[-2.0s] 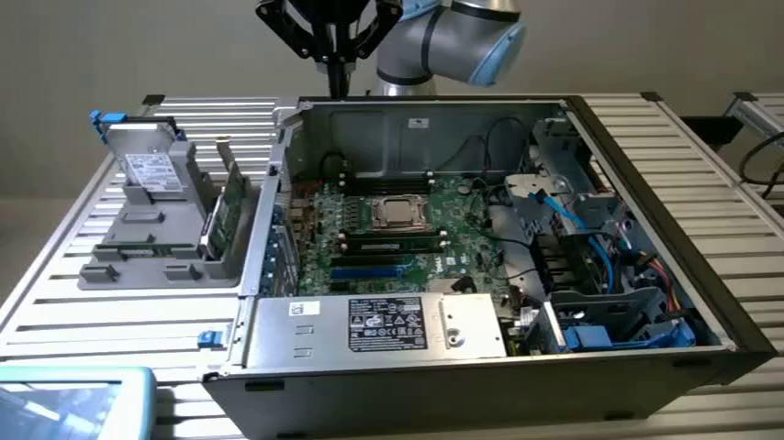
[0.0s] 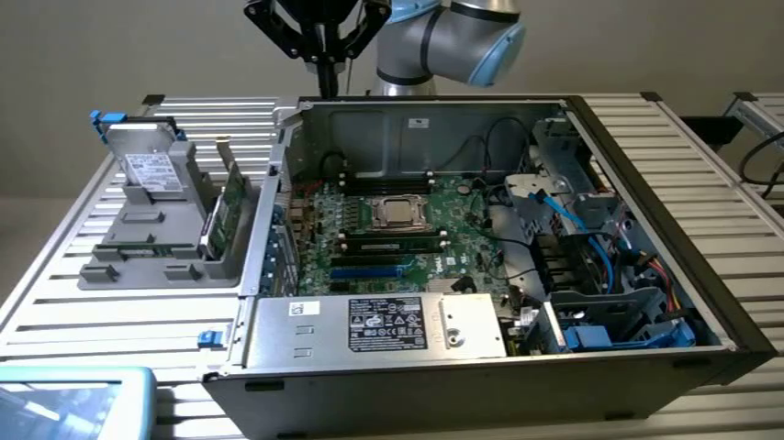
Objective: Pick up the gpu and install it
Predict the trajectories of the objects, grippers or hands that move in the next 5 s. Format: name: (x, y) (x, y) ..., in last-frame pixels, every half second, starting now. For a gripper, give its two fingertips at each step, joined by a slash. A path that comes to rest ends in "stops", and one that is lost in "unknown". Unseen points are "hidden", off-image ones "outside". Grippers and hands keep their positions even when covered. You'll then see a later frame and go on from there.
gripper: (328, 91)/(327, 91) (307, 92)/(305, 92) (285, 93)/(283, 93) (263, 95)/(261, 95) (241, 98)/(240, 98) (221, 103)/(219, 103) (202, 107)/(201, 107) (190, 111)/(189, 111) (186, 116)/(185, 116) (185, 121)/(183, 121) (179, 126)/(178, 126)

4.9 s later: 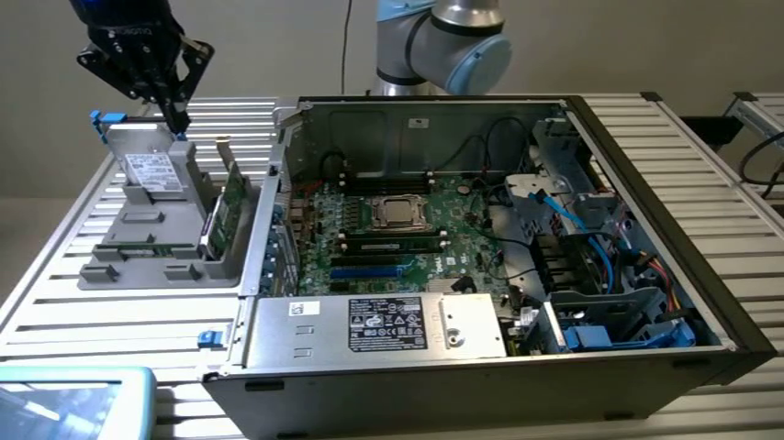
gripper: (180, 125)/(178, 125) (179, 129)/(177, 129) (179, 129)/(177, 129) (179, 129)/(177, 129) (180, 129)/(176, 129) (188, 129)/(168, 129) (194, 129)/(159, 129) (192, 133)/(158, 133) (194, 140)/(161, 140) (197, 146)/(164, 146) (199, 152)/(167, 152)

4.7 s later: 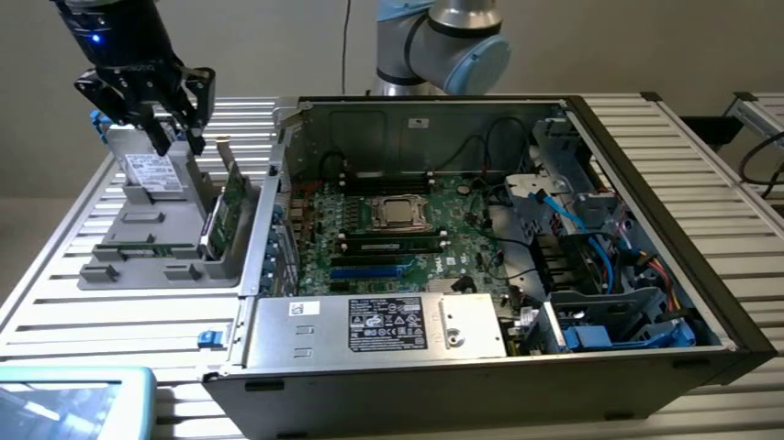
gripper: (198, 148)/(165, 148) (200, 154)/(168, 154) (202, 159)/(170, 159) (203, 162)/(171, 163) (204, 168)/(172, 168) (205, 174)/(173, 175) (208, 180)/(177, 181) (214, 185)/(183, 186) (216, 189)/(186, 190) (219, 193)/(189, 194) (221, 197)/(191, 198)

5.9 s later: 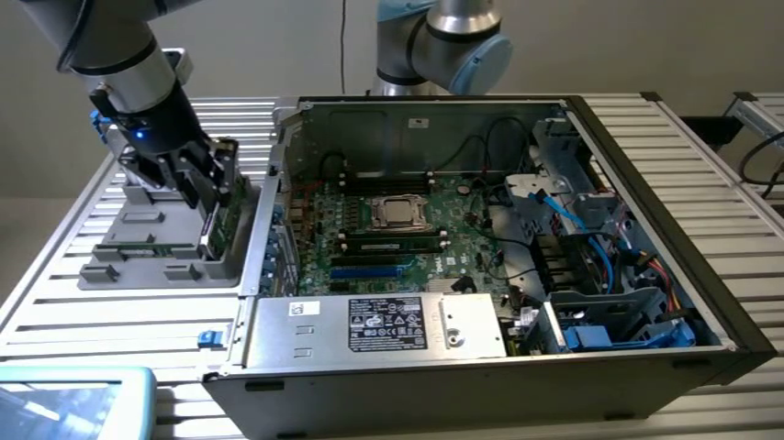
gripper: (224, 199)/(195, 200) (226, 203)/(197, 204) (227, 206)/(199, 206) (229, 207)/(201, 208) (230, 209)/(203, 210) (232, 211)/(204, 212) (233, 212)/(205, 212) (234, 213)/(206, 213) (234, 214)/(207, 214) (229, 215)/(214, 215) (228, 215)/(215, 215)

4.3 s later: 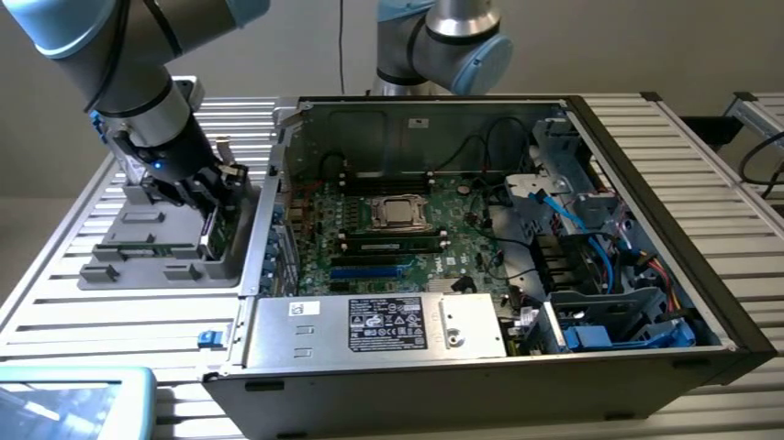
green graphics card: (224, 211) (223, 211) (222, 210) (221, 209) (220, 208) (217, 200) (213, 192) (208, 179) (202, 166) (197, 153) (193, 139)
gripper: (233, 214)/(209, 214) (228, 215)/(215, 215) (228, 215)/(215, 215) (228, 215)/(215, 215) (226, 210)/(213, 210) (223, 202)/(210, 202) (219, 193)/(206, 193) (214, 181)/(200, 181) (209, 168)/(195, 168) (203, 155)/(188, 155) (198, 141)/(183, 141)

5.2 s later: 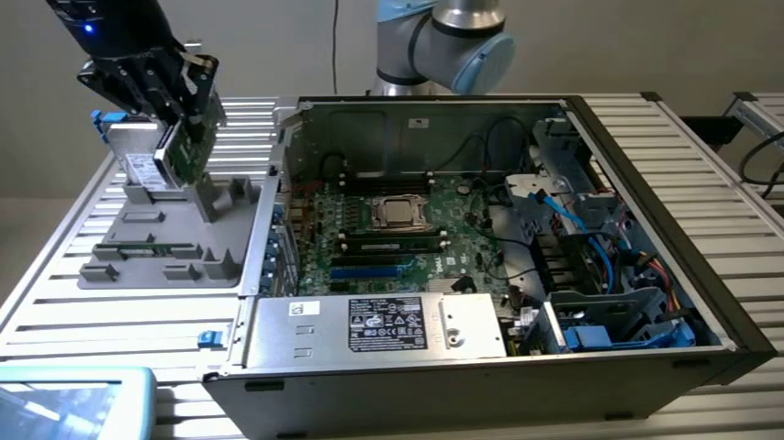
green graphics card: (191, 133) (196, 122) (203, 111) (220, 106) (238, 103) (257, 102) (276, 101) (296, 101) (315, 101) (336, 102) (356, 104)
gripper: (196, 135)/(181, 135) (199, 120)/(183, 120) (210, 105)/(192, 105) (227, 97)/(210, 96) (245, 94)/(228, 94) (262, 93)/(245, 93) (281, 93)/(263, 93) (302, 93)/(285, 93) (323, 93)/(306, 93) (344, 93)/(327, 93) (364, 93)/(347, 93)

